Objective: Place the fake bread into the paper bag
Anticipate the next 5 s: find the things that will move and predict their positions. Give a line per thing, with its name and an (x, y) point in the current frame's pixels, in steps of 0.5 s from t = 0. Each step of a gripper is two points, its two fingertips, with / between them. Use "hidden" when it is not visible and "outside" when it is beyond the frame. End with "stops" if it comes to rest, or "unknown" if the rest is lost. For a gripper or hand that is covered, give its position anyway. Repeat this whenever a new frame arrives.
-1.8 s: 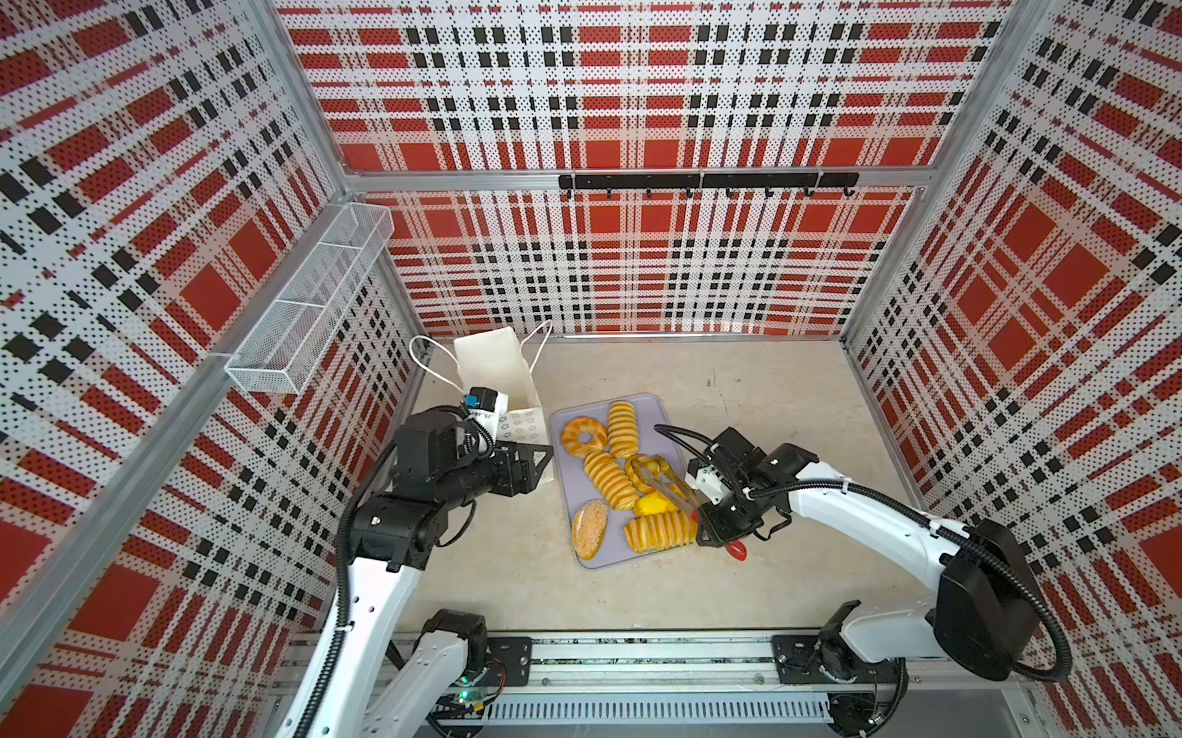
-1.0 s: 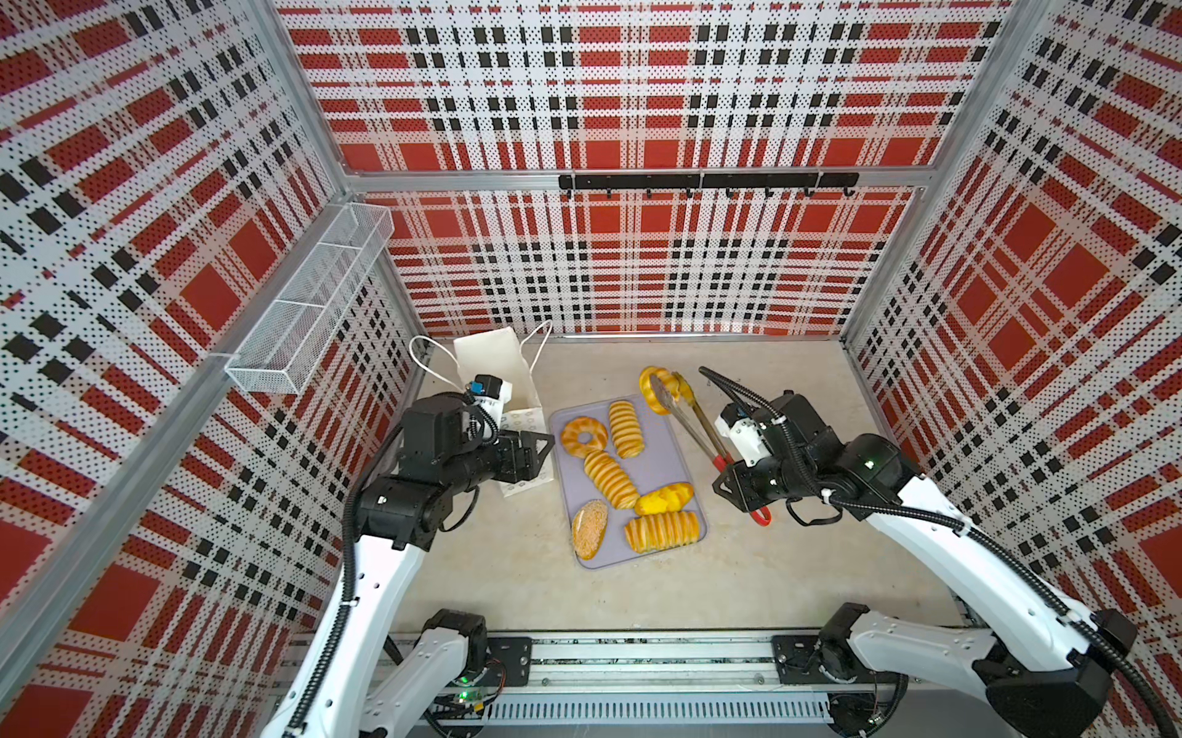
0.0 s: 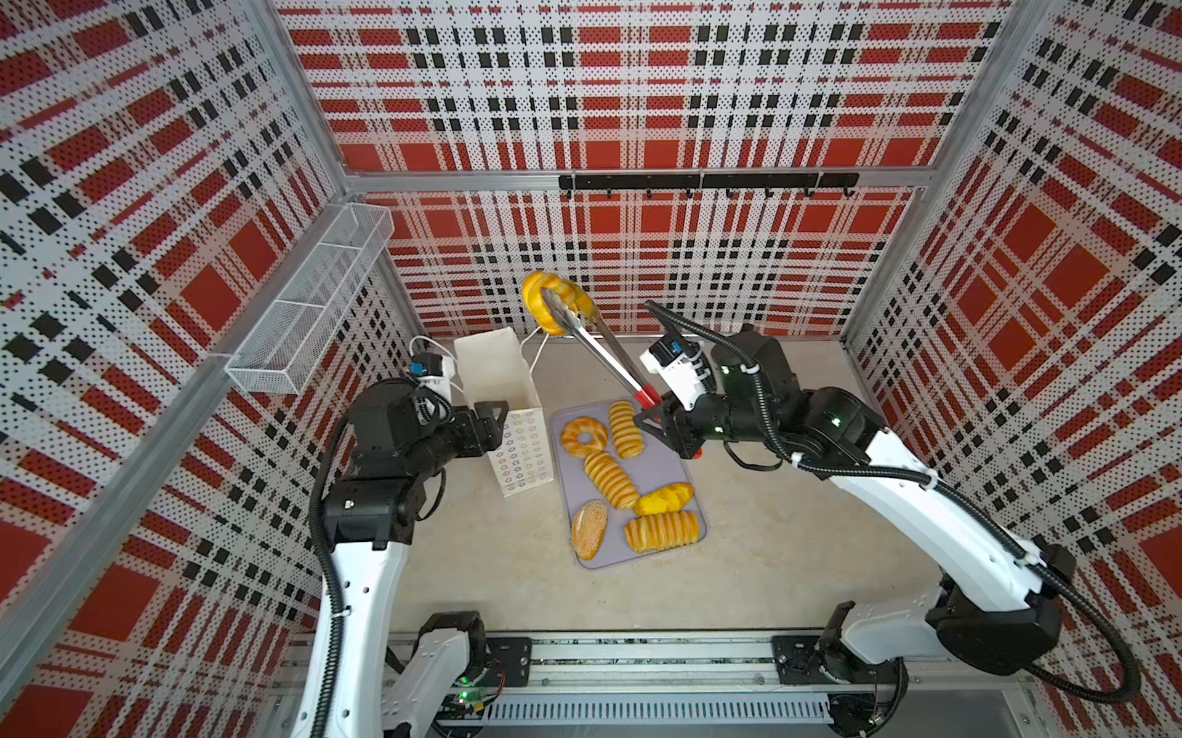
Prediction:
ring-shaped bread: (558, 303) (508, 349) (505, 372) hidden hidden hidden hidden hidden hidden hidden hidden
metal tongs with red handle: (622, 369) (573, 397) (566, 414) (569, 411) (574, 403) (627, 400) (691, 426) (683, 450) (682, 459) (675, 469) (670, 474)
robot's left gripper: (468, 409)/(507, 405) (447, 408)/(487, 401) (444, 406)/(485, 399) (448, 402)/(487, 395) (448, 401)/(487, 394) (499, 397)/(536, 400) (543, 414)/(579, 420) (541, 422)/(585, 430) (543, 427)/(589, 437) stops
robot's right gripper: (636, 420)/(644, 411) (593, 440)/(601, 431) (587, 454)/(597, 444) (588, 456)/(598, 444) (588, 454)/(598, 444) (642, 428)/(653, 418) (700, 483)/(712, 478) (685, 482)/(697, 478) (686, 495)/(698, 491) (679, 501)/(690, 498) (675, 504)/(686, 502)

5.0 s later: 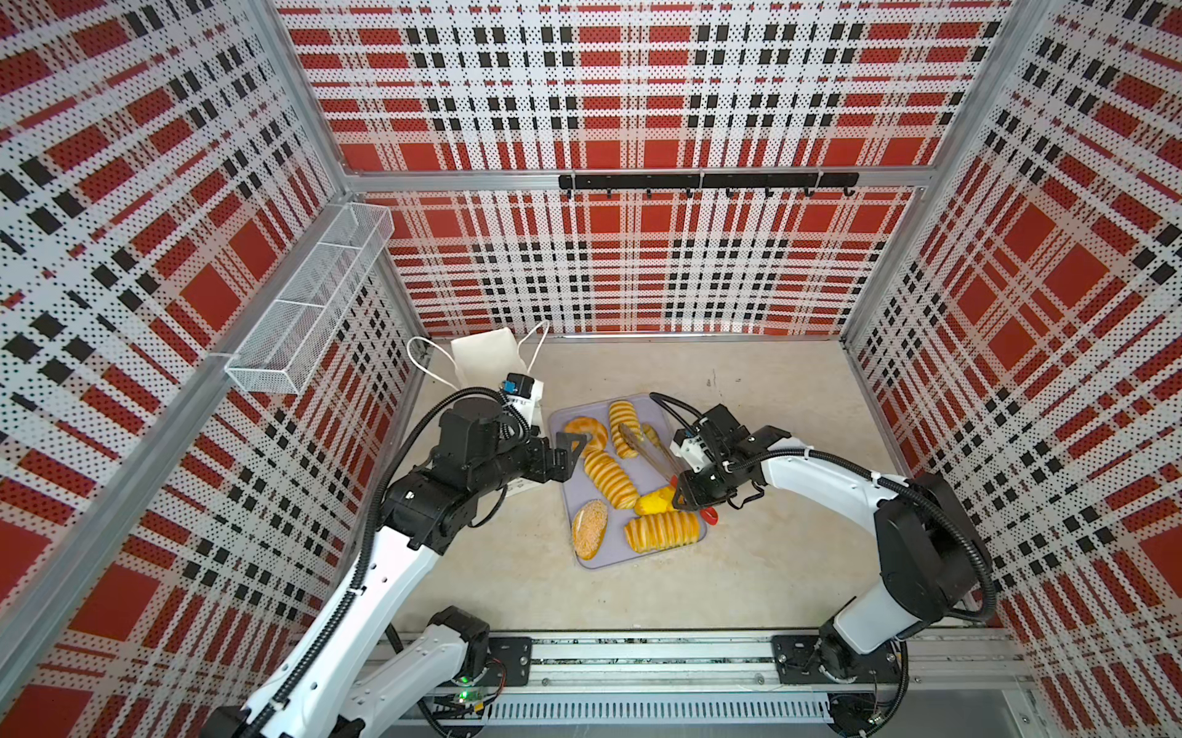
long ridged bread: (624, 428) (621, 428) (608, 383) (594, 334) (532, 337) (501, 349) (499, 359) (498, 369) hidden hidden hidden
metal tongs with red handle: (670, 474) (667, 474) (664, 443) (662, 411) (610, 404) (581, 408) (576, 415) (571, 422) (569, 424) (569, 423) (602, 425)
robot's left gripper: (540, 430)/(586, 440) (540, 431)/(586, 441) (533, 425)/(581, 433) (476, 407)/(525, 400) (436, 411)/(487, 397) (429, 420)/(479, 404) (436, 422)/(485, 408) (439, 421)/(487, 408) (440, 421)/(488, 408) stops
robot's right gripper: (675, 504)/(686, 502) (670, 504)/(678, 503) (686, 470)/(692, 468) (680, 450)/(685, 446) (614, 453)/(619, 447) (597, 452)/(603, 445) (594, 459)/(600, 452) (590, 462)/(598, 454) (589, 465)/(598, 455) (587, 467)/(596, 457) (615, 464)/(625, 453)

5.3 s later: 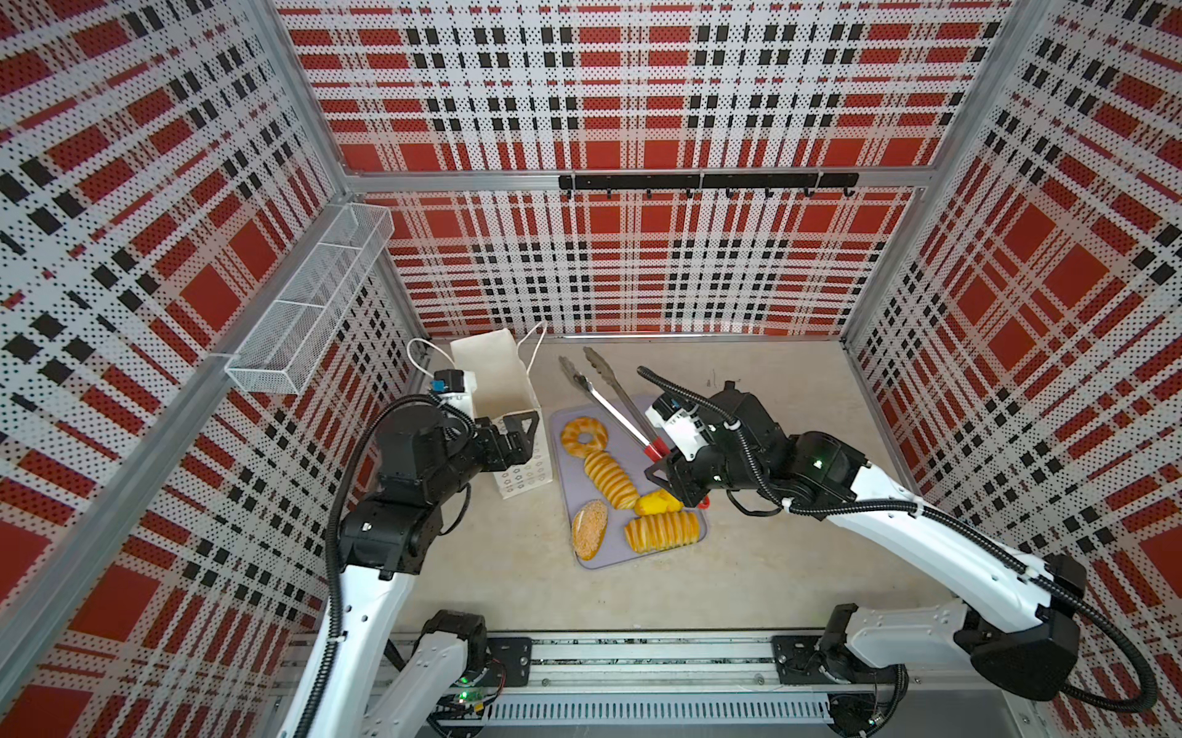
long ridged bread: (609, 480) (609, 480) (609, 480) (609, 480) (609, 480) (611, 480) (611, 478) (616, 455) (638, 382) (609, 336) (546, 338)
metal tongs with red handle: (639, 428) (687, 465) (693, 493) (686, 512) (672, 509) (668, 511) (667, 510) (676, 496) (695, 445) (675, 412) (623, 407)
robot's left gripper: (490, 420)/(538, 416) (533, 434)/(580, 435) (536, 448)/(583, 450) (542, 458)/(587, 462) (546, 463)/(591, 467) (546, 463)/(591, 467) (546, 463)/(590, 467) (549, 460)/(593, 464) (529, 434)/(576, 436) (489, 415)/(538, 412) (455, 418)/(505, 406)
robot's right gripper: (648, 472)/(658, 463) (694, 506)/(707, 499) (702, 531)/(715, 523) (698, 547)/(710, 539) (688, 543)/(700, 534) (685, 544)/(696, 535) (686, 541)/(693, 536) (693, 530)/(700, 525) (705, 483)/(712, 480) (690, 447)/(696, 443) (635, 460)/(640, 454)

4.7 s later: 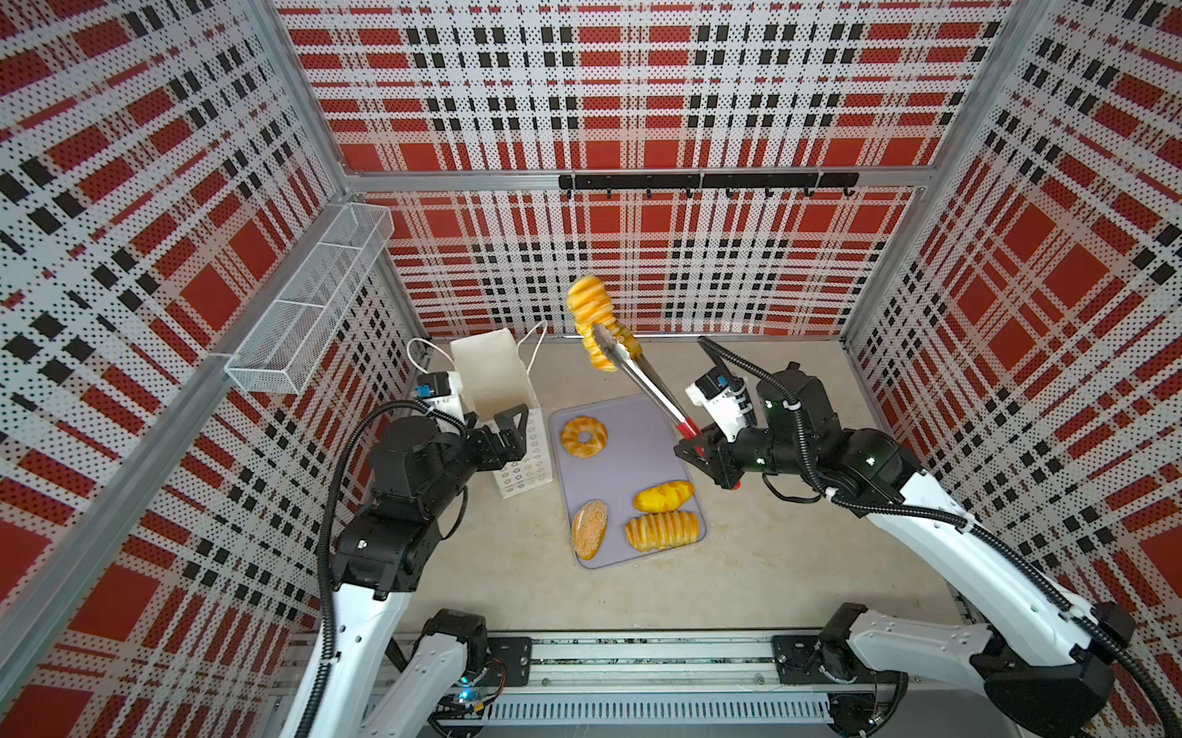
long ridged bread: (597, 323) (520, 345) (489, 364) (489, 368) (491, 370) (499, 392) (506, 418) (506, 421) (506, 421) hidden hidden
metal tongs with red handle: (667, 402) (601, 409) (567, 415) (565, 419) (565, 423) (567, 424) (586, 425) (645, 437) (677, 455) (663, 458) (647, 458)
robot's left gripper: (476, 415)/(526, 408) (448, 421)/(497, 406) (432, 424)/(480, 405) (435, 426)/(483, 408) (436, 426)/(483, 408) (438, 426)/(485, 408) (438, 426)/(485, 409) (488, 425)/(535, 420) (525, 433)/(573, 436) (520, 451)/(569, 452) (523, 457)/(570, 458)
robot's right gripper: (675, 451)/(680, 446) (619, 452)/(623, 446) (590, 452)/(596, 445) (588, 457)/(597, 447) (587, 459)/(597, 448) (588, 460)/(599, 448) (601, 466)/(611, 455) (665, 476)/(677, 467) (687, 491)/(699, 485) (670, 492)/(681, 485) (657, 487)/(668, 482)

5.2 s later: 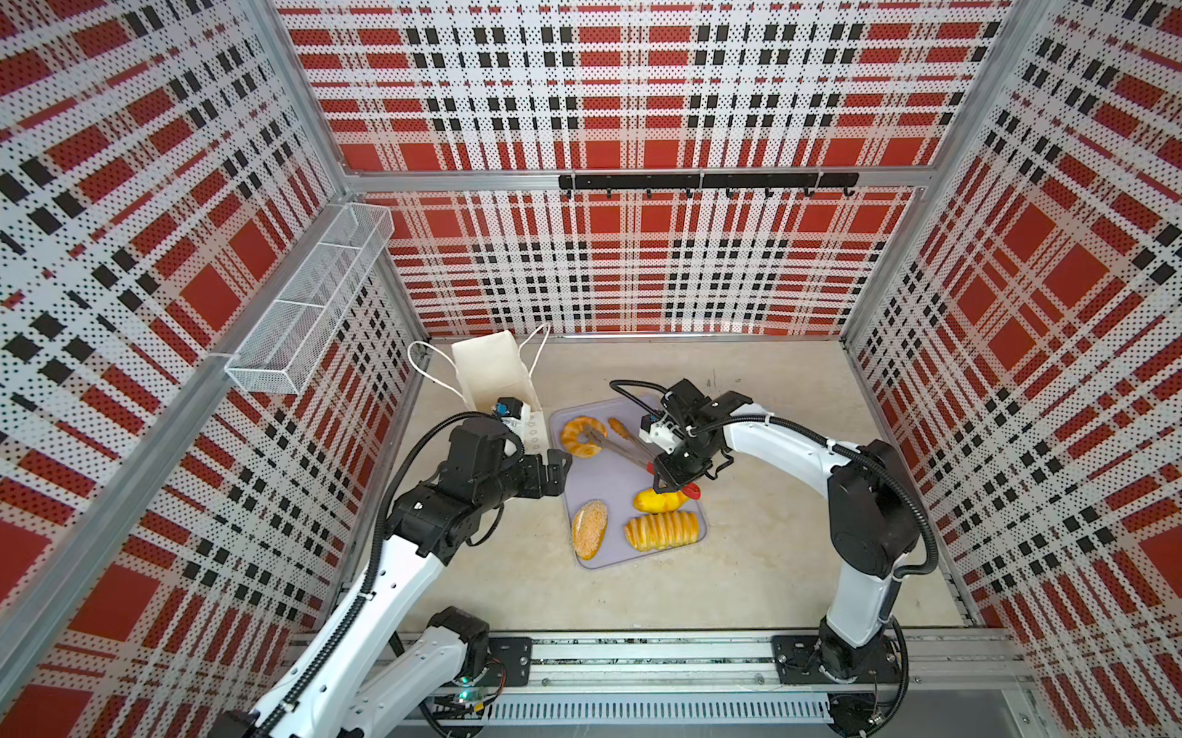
ring-shaped bread: (582, 435) (582, 435) (583, 437) (587, 438) (600, 423) (615, 389) (612, 344) (555, 325) (503, 344) (499, 375) (505, 406)
metal tongs with red handle: (645, 458) (643, 458) (644, 462) (648, 464) (660, 455) (675, 433) (681, 397) (641, 375) (595, 383) (583, 404) (581, 413)
robot's left gripper: (524, 457)/(571, 459) (522, 456)/(569, 458) (522, 456)/(569, 458) (521, 456)/(568, 458) (521, 454)/(568, 456) (515, 440)/(562, 440) (478, 425)/(526, 418) (451, 422)/(501, 410) stops
robot's right gripper: (656, 490)/(667, 484) (652, 487)/(663, 481) (654, 492)/(662, 488) (657, 494)/(662, 492) (671, 489)/(675, 487) (683, 467)/(687, 465) (690, 432)/(695, 430) (672, 418)/(676, 414) (611, 422)/(614, 417) (603, 439)/(607, 434) (605, 446)/(612, 436)

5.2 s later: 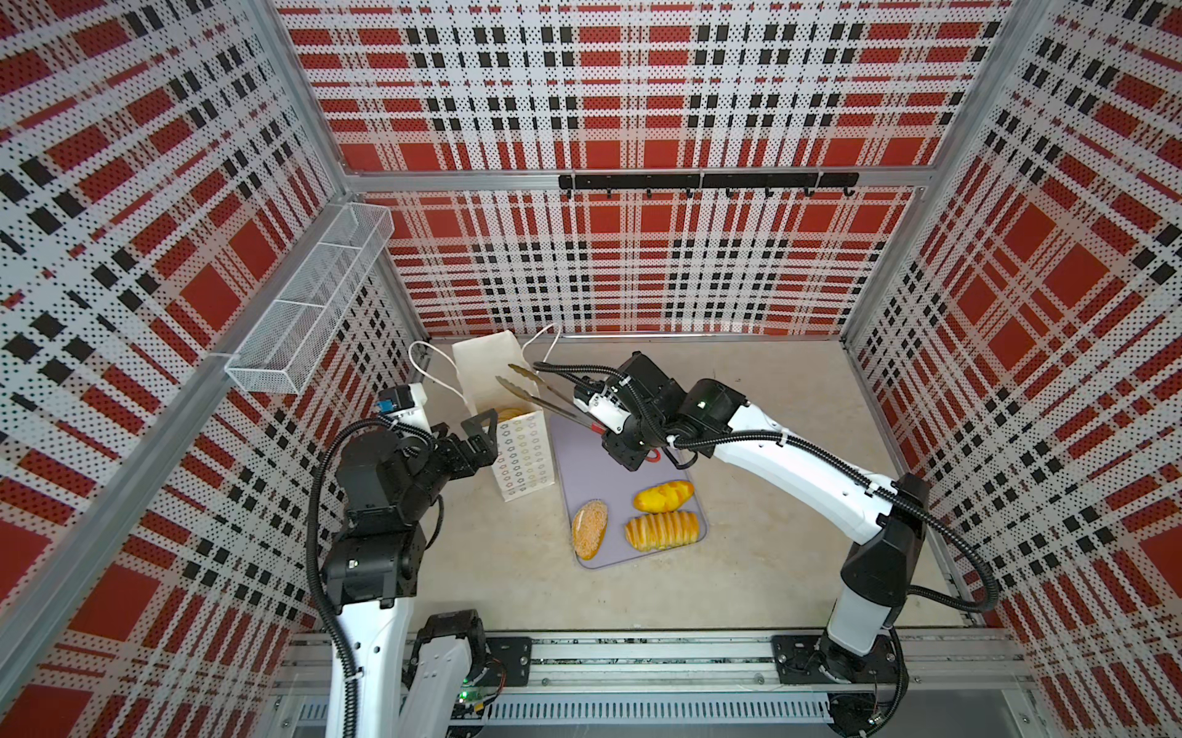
metal tongs with red handle: (580, 413) (595, 417) (672, 419) (706, 424) (710, 432) (712, 434) (713, 434) (720, 434) (732, 434) (739, 454) (745, 473)
lavender tray: (626, 480) (626, 480) (626, 480) (626, 480) (626, 480) (628, 479) (631, 478) (641, 473) (655, 465) stops
oval bread roll: (589, 530) (589, 530) (589, 530) (589, 530) (589, 530) (592, 529) (597, 528) (619, 523) (654, 514) (669, 511) (669, 511)
small yellow bread: (663, 498) (663, 498) (663, 498) (663, 498) (663, 498) (666, 495) (669, 492) (682, 481) (701, 464) (709, 458) (709, 458)
long ridged bread: (661, 531) (661, 531) (661, 531) (661, 531) (661, 531) (665, 529) (669, 527) (686, 514) (713, 493) (724, 485) (724, 485)
robot's left gripper: (447, 425)/(494, 413) (455, 432)/(502, 421) (485, 447)/(523, 439) (542, 512)/(573, 501) (553, 548)/(574, 536) (562, 560)/(569, 556) (573, 560)/(574, 559) (613, 536)/(614, 536) (633, 504)/(638, 501) (593, 487)/(620, 479) (578, 478)/(616, 474)
robot's right gripper: (604, 446)/(611, 436) (619, 453)/(625, 443) (686, 458)/(695, 451) (712, 465)/(721, 460) (716, 472)/(724, 468) (714, 473)/(722, 469) (715, 472)/(723, 468) (727, 468)/(735, 465) (737, 468)/(745, 465) (739, 488)/(747, 486) (746, 510)/(756, 508)

